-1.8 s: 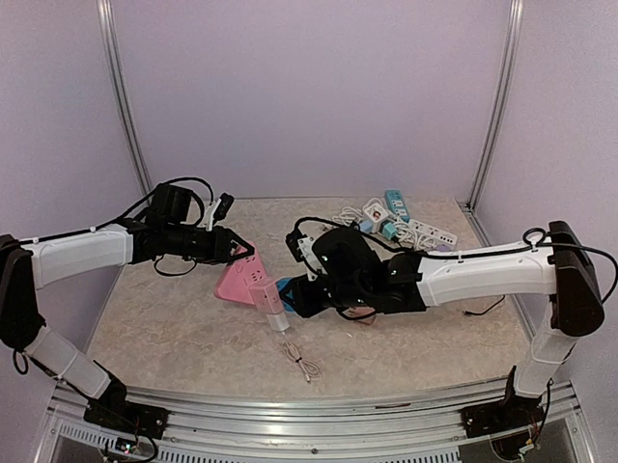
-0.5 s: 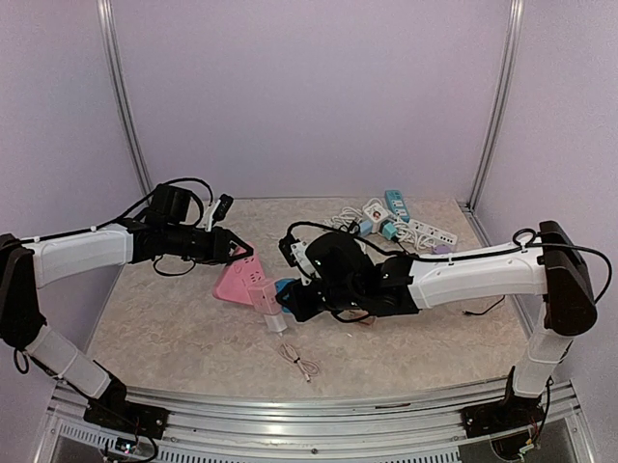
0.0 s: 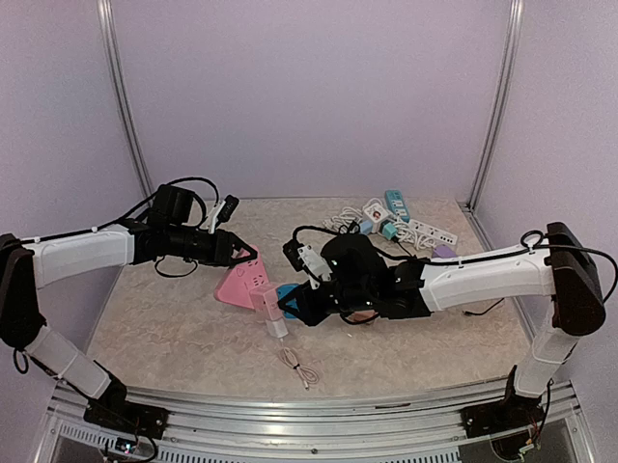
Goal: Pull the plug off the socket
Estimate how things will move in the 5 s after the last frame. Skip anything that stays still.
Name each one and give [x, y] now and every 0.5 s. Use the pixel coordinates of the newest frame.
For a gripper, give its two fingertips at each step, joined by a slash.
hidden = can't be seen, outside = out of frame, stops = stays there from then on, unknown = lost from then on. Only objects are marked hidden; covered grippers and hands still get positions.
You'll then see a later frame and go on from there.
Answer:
bundled pale pink cable: [298, 367] [299, 367] [300, 365] [303, 361] [302, 365] [301, 368] [303, 367] [307, 362] [307, 358] [307, 361] [307, 364]
robot's right gripper: [280, 305]/[285, 302] [281, 305]/[285, 303] [285, 299]/[290, 296] [286, 296]/[292, 294] [284, 300]/[290, 298] [284, 306]/[288, 303] [285, 305]/[289, 303] [290, 298]/[295, 295] [290, 294]/[296, 291] [289, 297]/[294, 294] [290, 299]/[294, 296]

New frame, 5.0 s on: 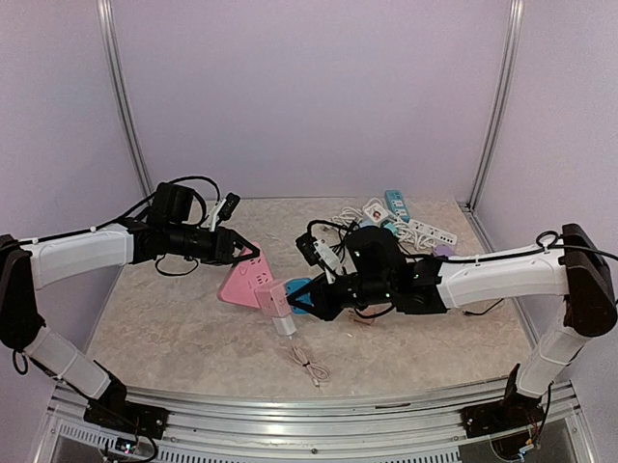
pink triangular power strip: [247, 282] [248, 282] [248, 282] [251, 284] [247, 283] [242, 282] [233, 271] [228, 259] stops
light pink cube socket: [272, 298] [273, 300] [273, 302] [275, 305] [273, 303] [268, 298] [261, 285] [258, 277] stops
blue plug adapter: [299, 295] [300, 297] [301, 298] [303, 303] [301, 301] [302, 304] [339, 263] [368, 273] [366, 284] [364, 286] [362, 291]
white charger plug: [284, 324] [284, 326] [284, 328] [284, 332] [282, 331] [274, 324] [268, 311] stops
bundled pale pink cable: [307, 365] [307, 367] [307, 370] [305, 373] [303, 371] [296, 365] [291, 351] stops
robot's left gripper: [251, 253]/[257, 253] [253, 254]/[258, 253] [253, 255]/[258, 255] [257, 256]/[264, 258] [254, 255]/[259, 255] [246, 253]/[252, 253] [235, 241]/[241, 241] [231, 228]/[235, 228] stops
robot's right gripper: [290, 299]/[294, 297] [290, 301]/[294, 299] [290, 304]/[293, 301] [292, 310]/[295, 308] [291, 308]/[294, 305] [290, 310]/[293, 307] [329, 264]/[333, 262] [360, 276]/[365, 276] [357, 289]/[361, 289] [353, 285]/[358, 285] [353, 287]/[362, 288]

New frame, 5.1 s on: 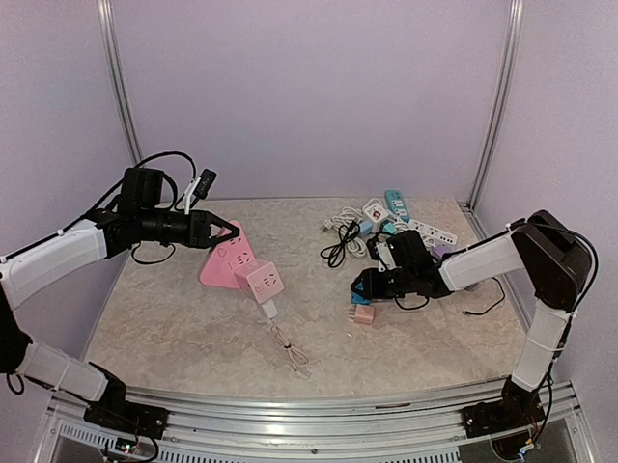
bundled pale pink cable: [290, 348] [290, 348] [294, 345] [299, 346] stops
robot's right gripper: [353, 287]/[363, 288] [358, 280]/[379, 281] [362, 267]/[385, 263] [302, 290]/[327, 275] [269, 313]/[292, 296] [264, 311]/[285, 298] [268, 308]/[278, 302] [266, 312]/[275, 305] [267, 314]/[277, 307] [267, 308]/[277, 302] [267, 308]/[277, 303]

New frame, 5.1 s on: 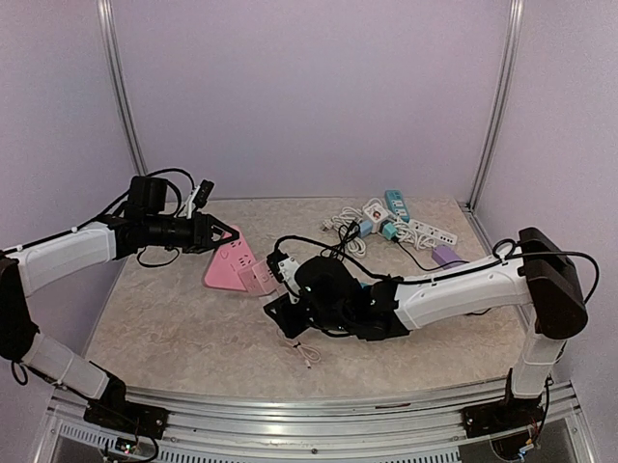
white charger plug: [271, 304] [274, 306] [272, 307] [269, 306] [269, 304] [268, 303] [269, 302] [272, 304] [273, 309] [275, 313] [275, 316]
robot's right gripper: [266, 310]/[276, 304] [267, 314]/[276, 307] [267, 315]/[276, 307] [264, 314]/[274, 307] [264, 311]/[274, 306] [265, 310]/[275, 305] [267, 309]/[278, 303] [271, 329]/[305, 304] [257, 292]/[294, 271] [251, 293]/[286, 273] [253, 293]/[275, 281]

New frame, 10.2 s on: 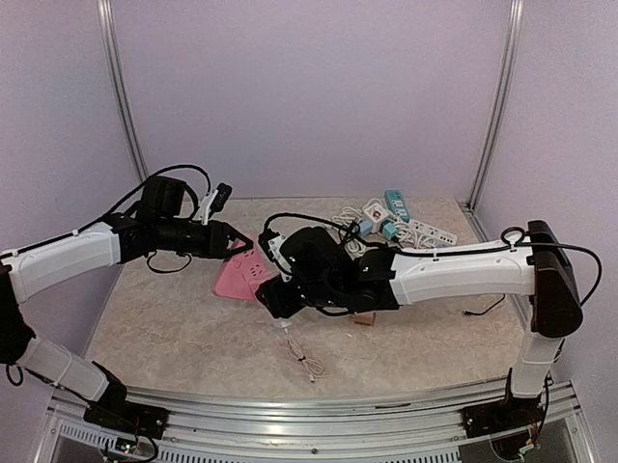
pink triangular power strip: [242, 274] [243, 276] [245, 274] [248, 273] [250, 274] [252, 274] [252, 274] [243, 279] [238, 281] [264, 297] [282, 305]
light pink cube socket: [270, 288] [272, 290] [274, 289] [276, 288] [280, 288] [283, 288] [285, 287] [296, 278] [309, 270] [321, 263] [326, 261]
white charger plug: [281, 318] [283, 320] [285, 319] [287, 318] [291, 318] [294, 319] [296, 316] [305, 305] [315, 299] [322, 294] [325, 294]
bundled pale pink cable: [303, 359] [304, 361] [307, 360] [310, 359] [312, 360] [314, 361] [317, 358] [325, 346] [329, 343] [335, 341] [337, 342]
robot's left gripper: [243, 245]/[250, 245] [245, 247]/[252, 247] [247, 248]/[254, 248] [250, 245]/[257, 245] [252, 246]/[259, 246] [255, 245]/[261, 245] [253, 243]/[259, 244] [245, 250]/[251, 249] [234, 251]/[240, 250] [258, 269]/[265, 266] [280, 279]/[287, 276]
robot's right gripper: [260, 294]/[283, 282] [261, 295]/[284, 283] [265, 296]/[286, 284] [266, 295]/[289, 281] [267, 296]/[291, 282] [274, 293]/[295, 282] [275, 290]/[298, 278] [281, 281]/[306, 268] [294, 273]/[317, 263] [307, 265]/[329, 255] [311, 266]/[333, 256]

